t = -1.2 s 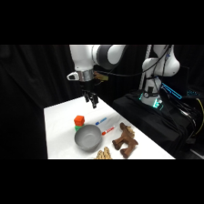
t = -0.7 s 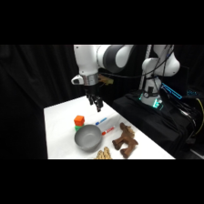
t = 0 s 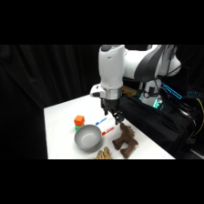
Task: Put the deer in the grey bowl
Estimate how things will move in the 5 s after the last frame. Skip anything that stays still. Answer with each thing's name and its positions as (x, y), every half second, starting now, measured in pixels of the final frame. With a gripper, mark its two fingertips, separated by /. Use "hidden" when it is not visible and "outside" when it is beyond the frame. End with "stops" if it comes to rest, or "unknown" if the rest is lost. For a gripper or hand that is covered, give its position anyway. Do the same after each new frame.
brown plush deer: (126, 140) (126, 140) (126, 140) (126, 140) (125, 140) (124, 139) (123, 132) (113, 122) (102, 114) (92, 122) (91, 132)
black robot gripper: (106, 115)/(117, 124) (112, 122)/(124, 132) (114, 129)/(127, 139) (116, 134)/(126, 143) (117, 136)/(125, 142) (119, 138)/(123, 141) (120, 131)/(123, 134) (109, 120)/(111, 122) (95, 110)/(98, 113) (86, 119)/(89, 121) (84, 128)/(87, 131)

